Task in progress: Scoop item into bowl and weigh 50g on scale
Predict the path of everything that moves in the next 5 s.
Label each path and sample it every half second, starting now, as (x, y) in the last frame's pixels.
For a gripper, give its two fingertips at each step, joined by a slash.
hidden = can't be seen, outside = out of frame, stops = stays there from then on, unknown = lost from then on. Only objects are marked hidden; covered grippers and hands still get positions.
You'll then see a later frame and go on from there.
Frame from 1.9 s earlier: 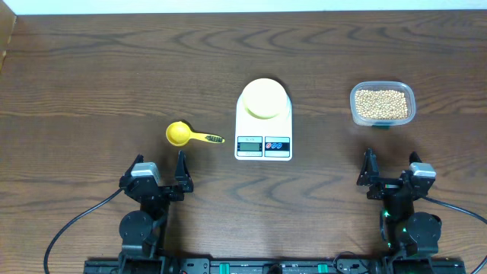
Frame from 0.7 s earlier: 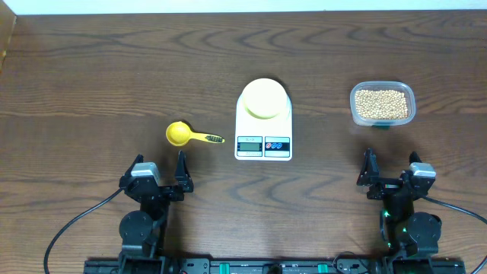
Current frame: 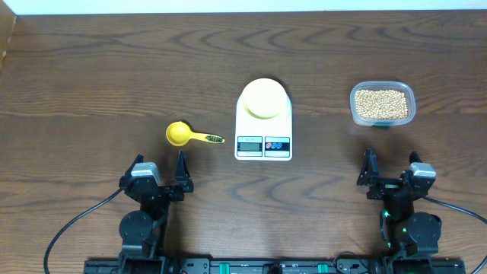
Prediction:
robot's left gripper: (143, 156)/(181, 154) (143, 156)/(181, 154) (143, 156)/(181, 154) (143, 156)/(181, 154) (144, 157)/(180, 153) (137, 161)/(174, 154) (135, 152)/(175, 142) (147, 148)/(187, 140) (148, 150)/(187, 142) (148, 151)/(187, 142) (145, 151)/(184, 139)

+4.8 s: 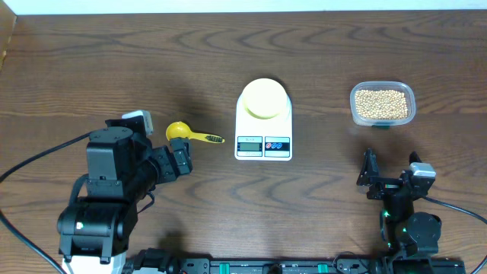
yellow measuring scoop: (189, 135) (189, 135) (189, 135) (193, 130) (197, 126) (199, 125) (195, 128) (189, 132) (170, 158) (170, 170) (192, 160)
robot's left gripper: (148, 150)/(187, 142) (143, 157)/(176, 134) (159, 162)/(182, 136) (168, 152)/(185, 132) (169, 150)/(185, 130) (176, 136)/(186, 123) (181, 129)/(184, 125) (171, 136)/(172, 135) (148, 161)/(149, 160) (148, 175)/(149, 174) (175, 169)/(176, 167)
robot's right gripper: (369, 151)/(409, 154) (369, 151)/(409, 154) (369, 151)/(409, 154) (369, 151)/(409, 154) (369, 151)/(409, 154) (369, 151)/(409, 154) (369, 151)/(409, 154) (369, 151)/(409, 154) (369, 151)/(409, 154) (346, 158)/(371, 155) (324, 180)/(332, 174)

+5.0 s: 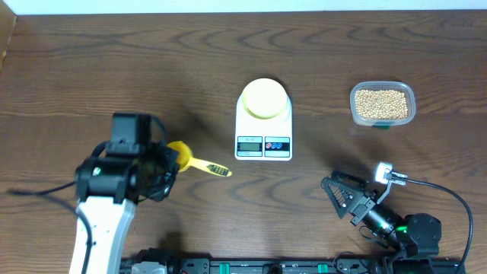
yellow measuring scoop: (192, 160) (230, 151) (245, 150) (244, 150) (244, 150) (244, 154) (243, 157) stops
robot's left gripper: (175, 169)/(176, 167) (215, 155)/(216, 154) (228, 152)/(229, 151) (227, 153)/(228, 152) (228, 153)/(229, 152) (226, 160)/(226, 159) stops
robot's right gripper: (324, 180)/(332, 174) (321, 187)/(324, 177) (298, 192)/(301, 188) (272, 169)/(282, 168) (244, 163)/(253, 162) (245, 160)/(252, 159) (246, 161)/(249, 161) (246, 162)/(248, 161) stops

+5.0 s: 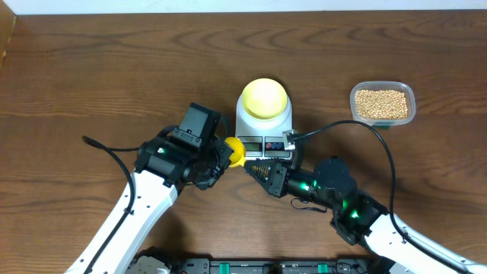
yellow measuring scoop: (243, 160) (243, 161) (245, 165) (259, 172) (307, 173) (334, 170) (359, 173) (361, 171) (364, 170) stops
robot's left gripper: (225, 162)/(226, 161) (225, 162)/(226, 161) (225, 162)/(226, 161) (217, 158)/(224, 149) (207, 172)/(230, 145) (231, 153)/(259, 138) (235, 172)/(269, 175) (236, 166)/(273, 175) (266, 157)/(268, 157) (277, 156)/(278, 156) (269, 144)/(270, 144)
robot's right gripper: (245, 165)/(247, 165) (246, 166)/(246, 166) (246, 167)/(246, 167) (262, 178)/(262, 178) (317, 181)/(317, 181) (334, 185)/(334, 185) (363, 183)/(363, 183) (362, 184)/(362, 184) (365, 182)/(365, 182) (368, 182)/(368, 182) (368, 185)/(368, 185)

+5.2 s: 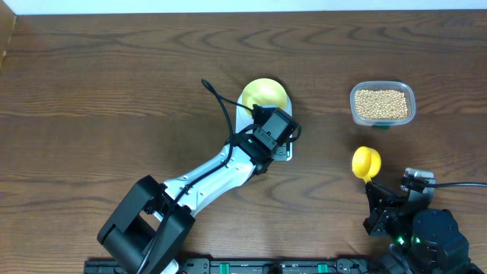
yellow measuring scoop: (368, 173) (368, 175) (368, 176) (368, 176) (368, 177) (369, 179) (371, 174) (375, 163) (370, 147) (348, 124) (337, 117)
robot's left gripper: (270, 141)/(271, 141) (270, 145)/(271, 144) (269, 143)/(270, 143) (268, 144)/(269, 144) (271, 145)/(272, 145) (261, 156)/(262, 156) (213, 159)/(252, 164) (187, 159)/(226, 182) (165, 143)/(200, 172) (157, 130)/(191, 159) (159, 118)/(195, 143)
robot's right gripper: (368, 185)/(368, 185) (369, 187)/(369, 187) (369, 187)/(369, 187) (369, 187)/(369, 187) (369, 187)/(369, 187) (369, 190)/(369, 190) (372, 185)/(372, 185) (372, 179)/(372, 179) (371, 156)/(371, 156) (344, 131)/(344, 131) (334, 124)/(334, 124)

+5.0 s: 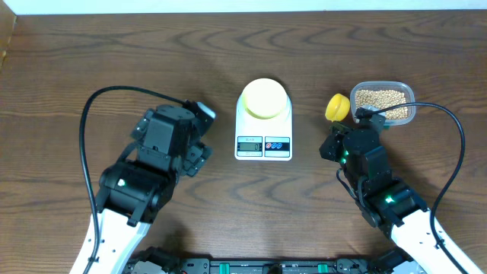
yellow measuring scoop: (337, 117) (323, 125) (306, 135) (314, 148) (322, 160) stops
robot's left gripper: (159, 118)/(195, 143) (175, 121)/(209, 146) (185, 141)/(215, 174) (182, 143)/(212, 177) (184, 140)/(208, 178) (178, 140)/(200, 176) (186, 136)/(203, 172) (182, 136)/(200, 171) stops
robot's right gripper: (334, 124)/(334, 124) (332, 125)/(332, 125) (308, 143)/(308, 143) (323, 169)/(323, 169) (325, 170)/(325, 170) stops

